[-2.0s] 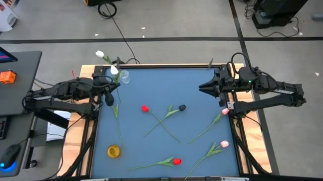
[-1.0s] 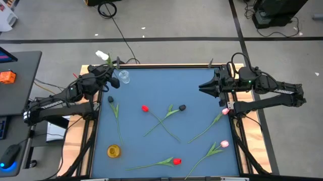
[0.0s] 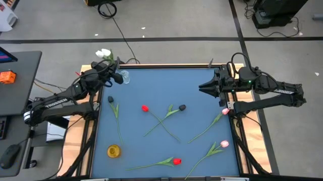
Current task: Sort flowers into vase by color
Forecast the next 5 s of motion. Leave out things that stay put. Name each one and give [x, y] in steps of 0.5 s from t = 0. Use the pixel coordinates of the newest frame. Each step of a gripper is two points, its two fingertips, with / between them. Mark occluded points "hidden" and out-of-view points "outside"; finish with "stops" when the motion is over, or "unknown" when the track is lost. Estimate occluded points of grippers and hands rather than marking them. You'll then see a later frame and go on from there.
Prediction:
white tulip: [113, 63] [114, 60] [116, 59] [117, 62] [119, 65] [122, 68] [125, 69] stops
robot's left gripper: [117, 63]/[117, 63] [118, 58]/[118, 58] [118, 57]/[118, 57] [119, 61]/[121, 62] [116, 64]/[120, 66] [113, 63]/[116, 66] [108, 62]/[111, 66] [122, 88]/[124, 93] [138, 98]/[139, 103] [141, 98]/[142, 103] [143, 98]/[145, 103]
robot's right gripper: [199, 90]/[199, 87] [199, 90]/[199, 87] [199, 90]/[199, 87] [199, 90]/[199, 87] [199, 90]/[199, 87] [199, 90]/[199, 87] [199, 90]/[199, 87] [199, 90]/[199, 87] [199, 90]/[199, 87] [199, 90]/[199, 87] [193, 91]/[192, 90]

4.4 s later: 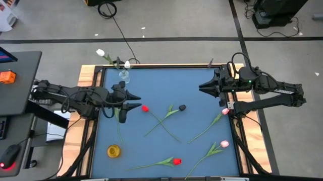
black tulip: [166, 117] [166, 117] [166, 117] [166, 117] [166, 117] [166, 117] [166, 117] [166, 117] [167, 116] [171, 113] [174, 110]
robot's left gripper: [141, 98]/[141, 104] [143, 97]/[144, 102] [144, 98]/[145, 103] [142, 100]/[143, 105] [141, 102]/[142, 107] [137, 105]/[138, 110] [137, 105]/[138, 109] [133, 92]/[134, 96] [130, 86]/[131, 90] [134, 91]/[136, 95] [135, 91]/[137, 96]
robot's right gripper: [199, 90]/[199, 87] [197, 89]/[197, 87] [180, 109]/[182, 109] [177, 125]/[179, 126] [175, 137]/[177, 139] [172, 126]/[175, 128] [169, 116]/[174, 119] [167, 108]/[171, 111] [169, 112]/[174, 115] [175, 111]/[179, 115] [176, 106]/[178, 109]

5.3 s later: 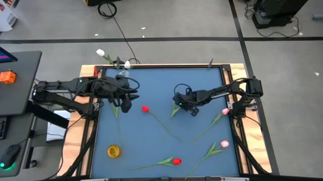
black tulip: [177, 108] [175, 102] [174, 96] [170, 94] [162, 98] [156, 99] [154, 98] [152, 97] [149, 93] stops
robot's left gripper: [137, 92]/[139, 96] [138, 93]/[140, 97] [137, 93]/[139, 97] [137, 94]/[139, 98] [147, 102]/[148, 107] [151, 104]/[151, 108] [152, 106]/[152, 107] [151, 107]/[151, 107] [149, 103]/[149, 103] stops
robot's right gripper: [180, 106]/[181, 106] [179, 102]/[179, 102] [178, 93]/[178, 93] [165, 85]/[165, 85] [161, 92]/[161, 91] [155, 92]/[155, 92] [153, 91]/[153, 91] [155, 86]/[155, 80] [157, 93]/[158, 87] [148, 97]/[149, 93] [148, 94]/[148, 93]

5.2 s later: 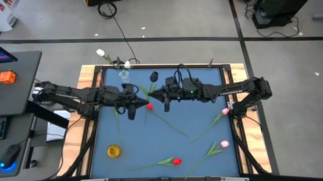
black tulip: [149, 94] [148, 91] [143, 88] [127, 80] [118, 71] [117, 67] [118, 65] [119, 64] [120, 63] stops
robot's left gripper: [148, 102]/[148, 102] [148, 103]/[148, 103] [135, 93]/[136, 96] [117, 82]/[118, 85] [106, 77]/[107, 81] [106, 77]/[107, 81] [106, 77]/[107, 81] [105, 76]/[106, 80] stops
robot's right gripper: [148, 94]/[148, 94] [146, 98]/[146, 96] [144, 91]/[144, 90] [124, 83]/[124, 83] [116, 72]/[116, 72] [118, 66]/[118, 66] [118, 64]/[118, 64] [119, 64]/[119, 63] [119, 64]/[119, 64] [118, 66]/[119, 66] [121, 64]/[122, 63]

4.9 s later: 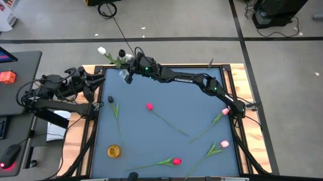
black tulip: [121, 62] [124, 65] [125, 66] [126, 68] stops
robot's left gripper: [105, 75]/[106, 79] [104, 74]/[106, 78] [104, 74]/[106, 78] [104, 74]/[106, 78] [107, 78]/[109, 81] [110, 83]/[112, 85] [113, 89]/[116, 90] [117, 100]/[120, 101] [119, 109]/[123, 109] [115, 112]/[121, 112] [114, 115]/[121, 115]
robot's right gripper: [121, 64]/[121, 64] [122, 65]/[123, 64] [124, 69]/[125, 67] [121, 68]/[124, 62] [125, 67]/[128, 61] [131, 61]/[136, 54] [141, 81]/[146, 75] [158, 93]/[162, 90] [161, 104]/[165, 102] [164, 109]/[169, 105] [164, 112]/[168, 111]

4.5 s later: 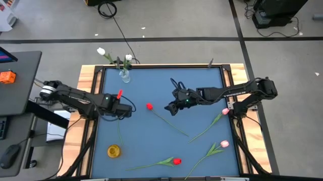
black tulip: [116, 117] [116, 117] [119, 115] [129, 110] [142, 101] [153, 98] [154, 99] [153, 99] [151, 97] [149, 96] [148, 97]
robot's left gripper: [115, 112]/[121, 112] [114, 115]/[121, 115] [116, 117]/[121, 117] [120, 117]/[120, 117] [145, 105]/[145, 105] [154, 104]/[154, 104] [155, 105]/[155, 105] [153, 105]/[153, 105] [152, 104]/[152, 105] [151, 105]/[152, 109] [152, 108]/[152, 108]
robot's right gripper: [164, 109]/[169, 105] [164, 112]/[168, 111] [164, 111]/[168, 110] [164, 110]/[167, 109] [159, 106]/[161, 104] [159, 105]/[160, 101] [153, 106]/[154, 102] [151, 105]/[151, 104] [150, 103]/[150, 103] [148, 100]/[148, 100] [148, 99]/[148, 99]

